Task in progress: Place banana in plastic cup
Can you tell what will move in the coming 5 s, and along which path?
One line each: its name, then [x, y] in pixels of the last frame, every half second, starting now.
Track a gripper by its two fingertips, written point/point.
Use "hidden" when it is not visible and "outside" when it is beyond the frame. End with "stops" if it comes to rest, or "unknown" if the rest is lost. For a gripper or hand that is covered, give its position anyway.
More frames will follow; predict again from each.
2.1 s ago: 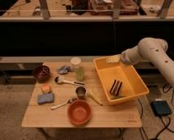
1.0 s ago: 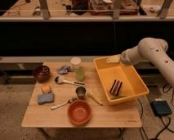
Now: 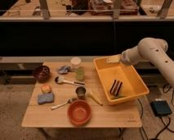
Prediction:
robot's right gripper: [122, 65]/[106, 63] [119, 65]/[103, 65] [104, 74]/[88, 78] [104, 82]/[89, 87] [103, 81]/[89, 86] [99, 85]/[89, 89] [101, 86]/[87, 92] stops

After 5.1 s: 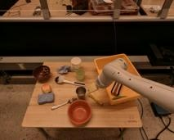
robot's right gripper: [102, 86]/[89, 92] [102, 86]/[89, 91] [95, 87]/[89, 91] [94, 89]/[93, 90] [99, 89]/[90, 94] [101, 88]/[88, 95] [101, 88]/[89, 95] [101, 88]/[89, 95] [101, 89]/[88, 96] [100, 91]/[88, 96] [96, 93]/[91, 96]

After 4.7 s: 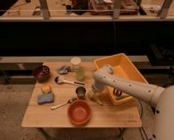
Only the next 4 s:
yellow banana: [95, 98] [97, 99] [98, 97] [101, 86] [95, 67] [85, 57] [79, 59] [77, 61] [78, 63]
robot's right gripper: [98, 92]/[89, 96] [95, 94]/[91, 96] [97, 93]/[92, 95] [99, 82]/[95, 84] [95, 63]/[91, 65] [85, 53]/[81, 55] [77, 55]/[74, 57] [77, 57]/[73, 60] [77, 58]/[73, 62]

